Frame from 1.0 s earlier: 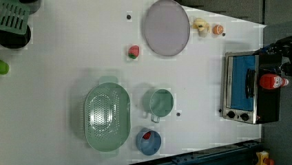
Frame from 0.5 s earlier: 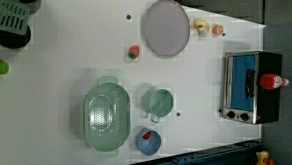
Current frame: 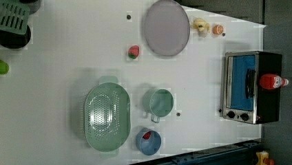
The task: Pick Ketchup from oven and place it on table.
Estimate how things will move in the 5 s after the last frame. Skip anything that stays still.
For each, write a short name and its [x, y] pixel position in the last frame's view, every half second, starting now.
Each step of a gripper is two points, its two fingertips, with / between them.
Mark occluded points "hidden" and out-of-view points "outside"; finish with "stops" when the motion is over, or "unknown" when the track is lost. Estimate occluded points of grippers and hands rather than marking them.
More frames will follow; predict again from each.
red ketchup bottle: [272, 82] [272, 82] [272, 82] [273, 84] [277, 81] hidden [267, 55] [235, 63] [211, 77] [198, 91] [197, 92]
black robot gripper: outside outside outside [274, 74]/[273, 95] [278, 73]/[279, 91] outside [255, 54]/[271, 72] [223, 64]/[238, 77] [201, 79]/[216, 90] [188, 80]/[201, 94] [215, 72]/[228, 89]

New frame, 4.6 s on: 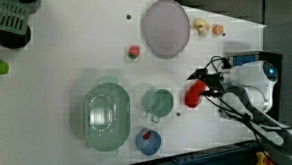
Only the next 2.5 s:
black robot gripper: [187, 80]/[199, 94] [219, 71]/[232, 88] [252, 62]/[264, 82] [269, 57]/[281, 79] [261, 60]/[275, 82] [261, 61]/[274, 82]

